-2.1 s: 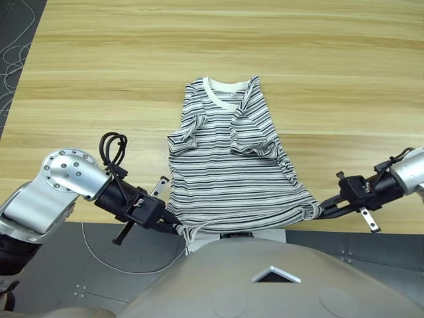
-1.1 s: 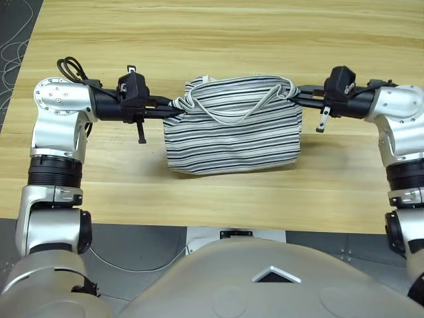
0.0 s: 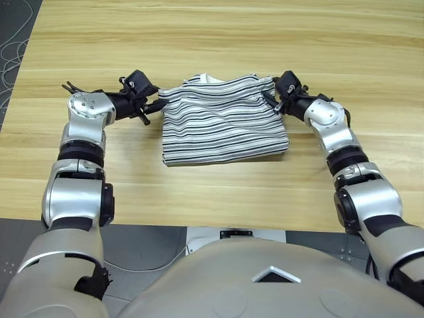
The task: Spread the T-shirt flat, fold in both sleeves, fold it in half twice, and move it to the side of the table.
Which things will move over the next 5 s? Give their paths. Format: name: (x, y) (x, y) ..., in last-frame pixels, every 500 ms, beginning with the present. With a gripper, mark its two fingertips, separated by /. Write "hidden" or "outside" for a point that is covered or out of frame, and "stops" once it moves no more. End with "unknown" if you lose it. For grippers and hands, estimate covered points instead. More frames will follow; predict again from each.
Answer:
black-and-white striped T-shirt: (225, 119) (229, 117) (231, 114) (230, 114) (233, 111) (246, 101) (246, 101) (248, 99) (250, 97) (250, 97) (246, 105)
left gripper: (166, 94)/(169, 101) (166, 90)/(172, 95) (166, 83)/(177, 84) (199, 80)/(210, 86) (211, 86)/(222, 94) (203, 83)/(214, 93) (201, 40)/(216, 51) (208, 90)/(220, 101) (216, 140)/(225, 152) (214, 60)/(222, 77) (212, 96)/(217, 110)
right gripper: (270, 82)/(261, 91) (276, 78)/(272, 85) (283, 65)/(274, 66) (273, 84)/(262, 93) (266, 99)/(255, 112) (277, 73)/(268, 88) (270, 50)/(260, 68) (279, 61)/(269, 78) (288, 72)/(278, 88) (277, 73)/(268, 90) (262, 103)/(255, 118)

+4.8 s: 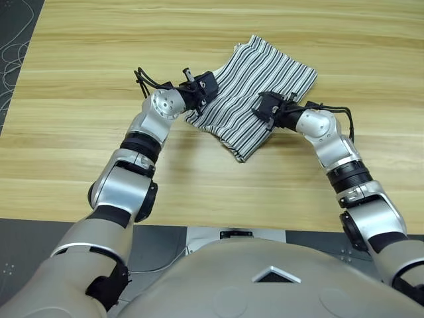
black-and-white striped T-shirt: (249, 97) (242, 118) (239, 131) (240, 135) (240, 135) (240, 135) (240, 135) (240, 135) (240, 135) (241, 134) (239, 137)
left gripper: (211, 80)/(218, 94) (212, 120)/(217, 133) (208, 138)/(212, 151) (201, 143)/(206, 157) (200, 117)/(206, 134) (183, 131)/(175, 144) (197, 149)/(185, 159) (213, 158)/(200, 166) (216, 158)/(206, 166) (216, 160)/(210, 164) (212, 166)/(209, 169)
right gripper: (259, 93)/(252, 109) (266, 117)/(259, 132) (265, 135)/(260, 150) (263, 140)/(258, 155) (269, 117)/(263, 136) (287, 154)/(290, 171) (277, 165)/(283, 179) (259, 164)/(267, 177) (249, 164)/(256, 174) (249, 165)/(254, 170) (251, 166)/(254, 169)

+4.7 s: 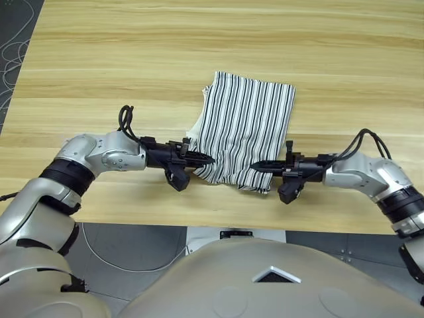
black-and-white striped T-shirt: (241, 133) (237, 139) (233, 146) (232, 148) (232, 148) (232, 148) (232, 148) (232, 148) (230, 151) (227, 154) (221, 144)
left gripper: (215, 160)/(212, 163) (210, 171)/(207, 173) (204, 181)/(202, 183) (198, 185)/(190, 200) (207, 157)/(197, 183) (219, 153)/(209, 180) (219, 162)/(211, 179) (215, 171)/(211, 177) (214, 174)/(212, 176) (215, 171)/(213, 174) (207, 160)/(206, 163)
right gripper: (250, 166)/(254, 168) (251, 166)/(255, 169) (253, 167)/(256, 169) (255, 166)/(258, 169) (256, 166)/(259, 169) (256, 166)/(259, 169) (255, 166)/(259, 169) (255, 166)/(259, 169) (255, 163)/(258, 166) (255, 157)/(258, 162) (249, 139)/(251, 144)

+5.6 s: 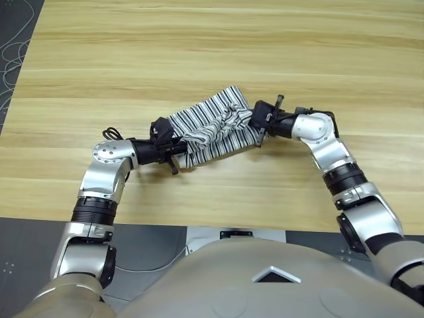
black-and-white striped T-shirt: (213, 129) (214, 121) (212, 116) (212, 115) (212, 115) (212, 115) (229, 112) (246, 108) (250, 108) (254, 109) (296, 112)
left gripper: (195, 142)/(195, 146) (193, 135)/(199, 141) (178, 123)/(189, 125) (173, 115)/(178, 108) (198, 116)/(203, 112) (223, 117)/(229, 116) (238, 114)/(243, 113) (253, 111)/(258, 110) (196, 87)/(206, 86) (139, 63)/(155, 61) (117, 55)/(135, 51)
right gripper: (241, 114)/(241, 119) (240, 98)/(237, 105) (246, 87)/(237, 91) (253, 72)/(242, 71) (263, 45)/(248, 52) (274, 18)/(253, 32) (274, 9)/(252, 22) (274, 0)/(252, 11) (273, 29)/(253, 40) (272, 58)/(254, 68) (317, 78)/(303, 85)

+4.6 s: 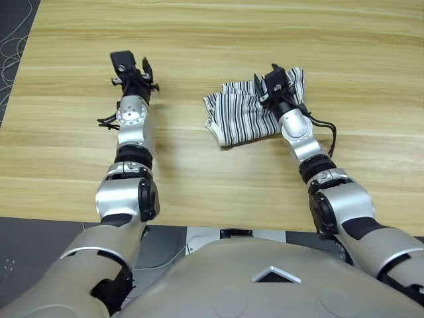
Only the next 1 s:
black-and-white striped T-shirt: (255, 109) (307, 113) (358, 116)
left gripper: (127, 58)/(144, 56) (114, 54)/(132, 50) (102, 51)/(120, 44)
right gripper: (272, 64)/(254, 74) (329, 81)/(315, 87) (385, 99)/(375, 101)

